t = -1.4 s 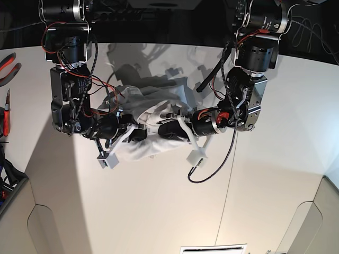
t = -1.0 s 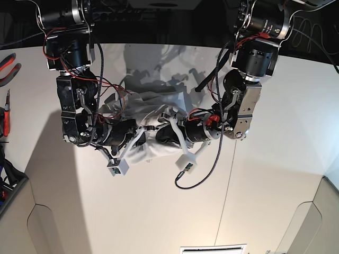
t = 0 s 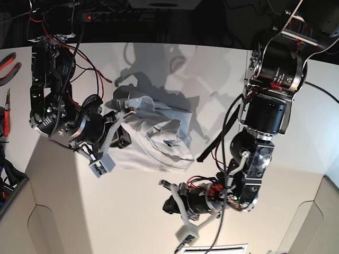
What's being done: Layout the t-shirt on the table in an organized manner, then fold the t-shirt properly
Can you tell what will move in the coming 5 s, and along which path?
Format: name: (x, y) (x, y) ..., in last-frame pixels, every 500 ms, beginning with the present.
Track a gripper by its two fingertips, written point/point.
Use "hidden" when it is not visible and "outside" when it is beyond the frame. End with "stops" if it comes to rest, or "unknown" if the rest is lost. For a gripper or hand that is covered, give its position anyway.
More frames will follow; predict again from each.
white t-shirt: (149, 134) (148, 138) (147, 141) (111, 138) (74, 134) (45, 131) stops
robot's left gripper: (168, 203)/(168, 202) (224, 202)/(223, 202) (236, 167)/(236, 167) (232, 169)/(231, 169) (211, 172)/(211, 172) (234, 200)/(233, 200) (264, 71)/(263, 71) (283, 3)/(282, 2) outside (227, 13)/(227, 13) (227, 13)/(227, 13)
robot's right gripper: (123, 142)/(123, 142) (136, 161)/(136, 161) (123, 139)/(122, 139) (58, 127)/(57, 127) (30, 128)/(30, 128) (9, 148)/(8, 148) (21, 75)/(21, 75) (54, 8)/(54, 8) outside (107, 11)/(107, 11) (110, 10)/(110, 10)

